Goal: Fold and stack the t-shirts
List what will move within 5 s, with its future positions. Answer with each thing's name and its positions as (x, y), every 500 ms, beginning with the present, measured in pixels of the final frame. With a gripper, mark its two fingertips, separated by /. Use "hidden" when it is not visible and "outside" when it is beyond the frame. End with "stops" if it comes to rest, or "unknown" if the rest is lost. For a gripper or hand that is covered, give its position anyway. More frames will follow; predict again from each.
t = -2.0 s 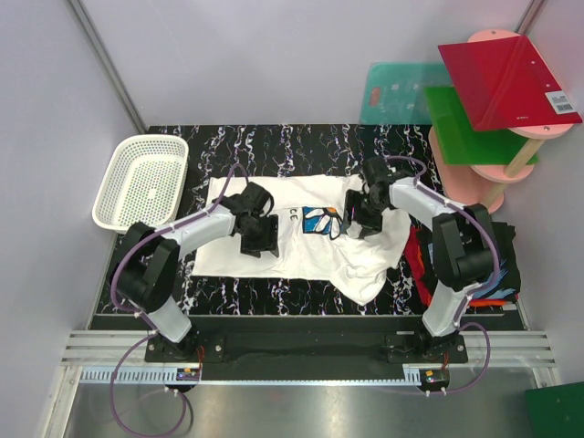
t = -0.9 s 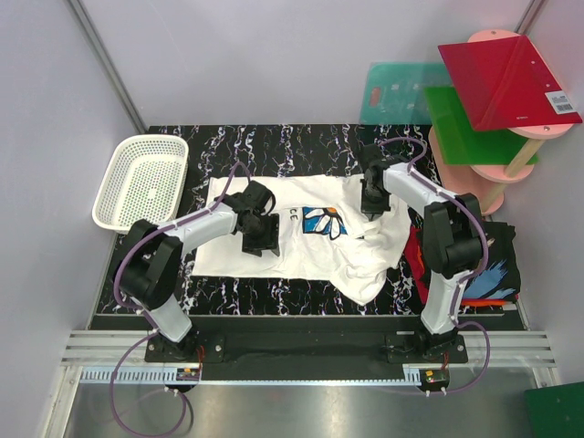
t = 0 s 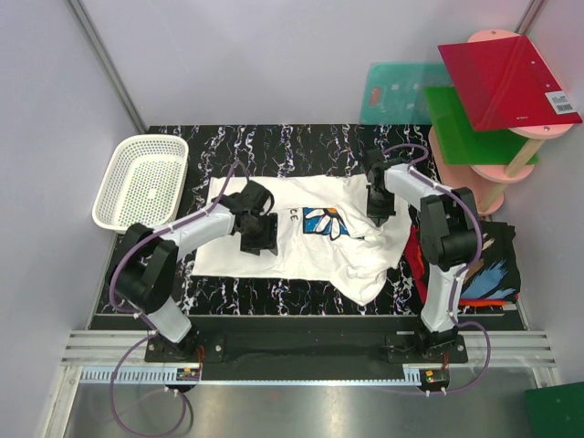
white t-shirt with daisy print: (307, 231) (307, 231) (306, 229) (301, 211) (300, 206) (300, 205) stops
robot's left gripper: (261, 253)/(277, 252) (258, 227)/(258, 227) (253, 213)/(253, 213) (248, 197)/(248, 197) (232, 198)/(254, 193) (199, 260)/(229, 252) (192, 269)/(221, 257) (190, 272)/(217, 257) (188, 270)/(214, 255) (189, 257)/(211, 243) (203, 245)/(203, 245)
robot's right gripper: (379, 224)/(379, 224) (376, 200)/(376, 200) (363, 199)/(363, 199) (354, 176)/(354, 176) (350, 175)/(367, 175) (353, 251)/(377, 254) (339, 283)/(365, 282) (333, 274)/(360, 271) (338, 267)/(338, 267) (344, 266)/(344, 266) (350, 260)/(350, 260)

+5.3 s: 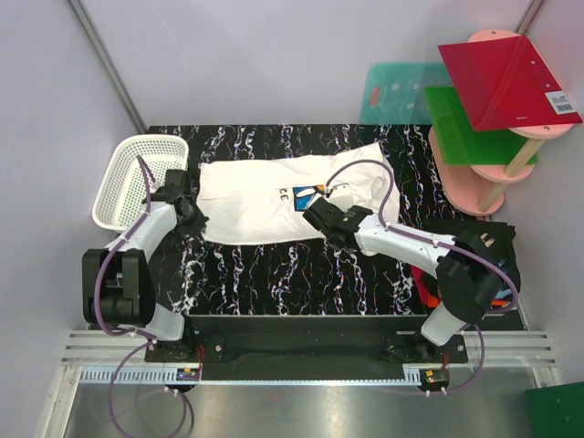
white t-shirt with daisy print: (303, 199) (303, 193) (303, 192) (303, 191) (302, 191) (301, 191) stops
robot's left gripper: (202, 231)/(202, 231) (207, 216)/(207, 216) (198, 215)/(219, 201) (197, 214)/(220, 198) (200, 222)/(224, 207) (199, 222)/(224, 207) (199, 224)/(224, 210) (199, 226)/(224, 211) (199, 226)/(222, 213) (200, 213)/(224, 199) (216, 208)/(227, 203)
robot's right gripper: (351, 238)/(351, 238) (356, 211)/(356, 211) (353, 199)/(353, 199) (349, 190)/(349, 190) (332, 186)/(355, 174) (342, 183)/(365, 174) (348, 175)/(348, 175) (343, 153)/(343, 153) (337, 155)/(352, 150) (337, 163)/(364, 158) (352, 159)/(352, 159)

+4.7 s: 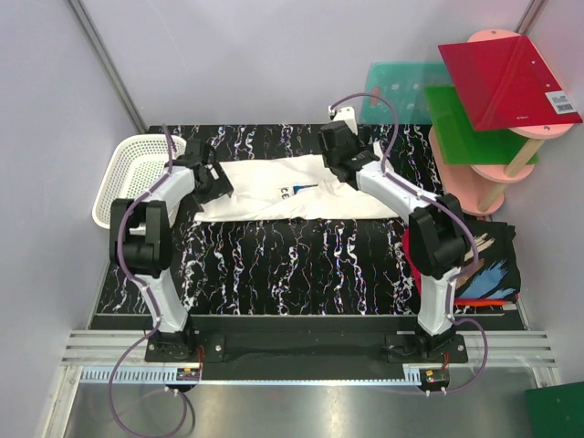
white t-shirt with daisy print: (299, 187) (299, 187) (296, 188) (288, 190) (285, 199) (286, 213) (286, 213) (286, 215) (287, 220) stops
robot's left gripper: (204, 210)/(228, 196) (222, 204)/(222, 204) (225, 202)/(225, 202) (226, 228)/(226, 228) (259, 265)/(259, 265) (291, 257)/(291, 257) (246, 231)/(246, 231) (236, 254)/(236, 254) (259, 277)/(259, 277) (248, 259)/(276, 263) (283, 280)/(287, 281)
robot's right gripper: (337, 154)/(367, 150) (344, 172)/(344, 172) (345, 203)/(345, 203) (342, 191)/(342, 191) (324, 176)/(324, 176) (316, 167)/(316, 167) (344, 150)/(344, 150) (353, 161)/(353, 161) (333, 158)/(333, 158) (332, 160)/(332, 160) (356, 170)/(356, 170)

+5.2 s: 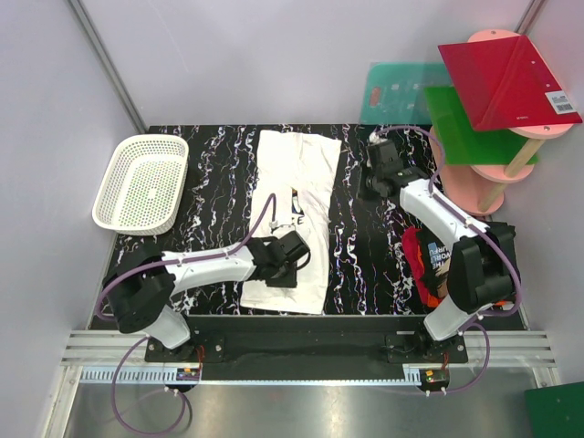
robot's left gripper: (284, 284)/(293, 284) (296, 287)/(296, 287) (283, 288)/(283, 288) (278, 297)/(278, 297) (257, 291)/(289, 291) (214, 299)/(246, 292) (221, 300)/(251, 293) (227, 299)/(255, 292) (244, 294)/(253, 292) (250, 295)/(250, 295) (252, 282)/(252, 282)
robot's right gripper: (359, 195)/(359, 195) (359, 201)/(359, 201) (359, 201)/(359, 201) (356, 204)/(356, 204) (348, 209)/(349, 210) (326, 256)/(340, 260) (320, 291)/(333, 295) (318, 311)/(331, 315) (303, 323)/(313, 327) (310, 318)/(310, 318) (310, 292)/(310, 292)

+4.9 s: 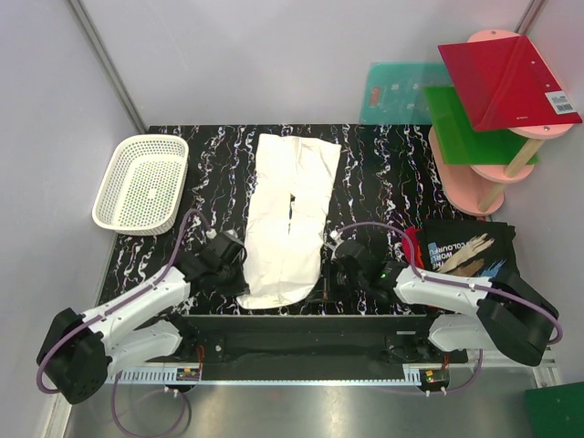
white t-shirt with daisy print: (289, 221) (291, 206) (292, 197) (292, 191) (293, 189) (293, 189) (293, 190) (293, 191) stops
robot's left gripper: (248, 290)/(248, 290) (261, 259)/(261, 259) (258, 228)/(258, 228) (258, 214)/(261, 213) (234, 205)/(262, 196) (265, 218)/(265, 218) (270, 237)/(270, 237) (263, 236)/(268, 235) (247, 242)/(272, 233) (249, 245)/(271, 236) (266, 240)/(266, 240)
robot's right gripper: (310, 299)/(310, 299) (304, 260)/(304, 260) (309, 231)/(309, 231) (313, 212)/(313, 212) (302, 198)/(329, 195) (319, 196)/(319, 196) (305, 229)/(305, 229) (315, 230)/(315, 230) (314, 232)/(338, 232) (310, 244)/(332, 246) (314, 247)/(314, 247)

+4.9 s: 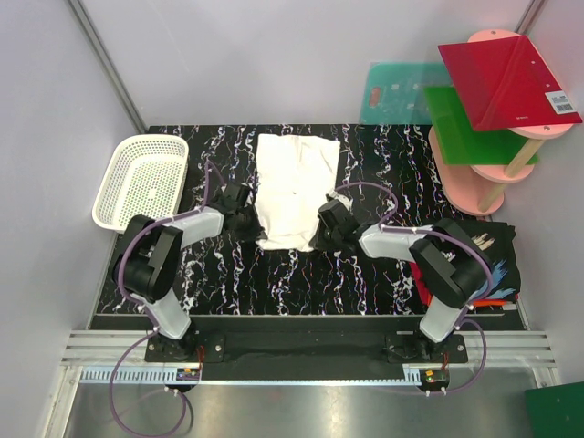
white t-shirt with daisy print: (294, 192) (290, 207) (288, 202) (287, 188) (285, 180) (284, 179) (285, 179) (285, 178) (284, 177) stops
robot's left gripper: (266, 238)/(266, 238) (266, 272)/(266, 272) (267, 226)/(267, 226) (267, 202)/(267, 202) (247, 183)/(265, 173) (236, 200)/(260, 186) (260, 183)/(260, 183) (285, 212)/(285, 212) (275, 205)/(275, 205) (267, 165)/(267, 165) (271, 161)/(271, 161)
robot's right gripper: (313, 244)/(313, 244) (322, 267)/(322, 267) (318, 227)/(318, 227) (315, 192)/(316, 192) (302, 169)/(305, 169) (278, 131)/(294, 129) (294, 152)/(316, 149) (302, 126)/(326, 123) (305, 147)/(329, 144) (303, 147)/(326, 143) (304, 163)/(309, 162)

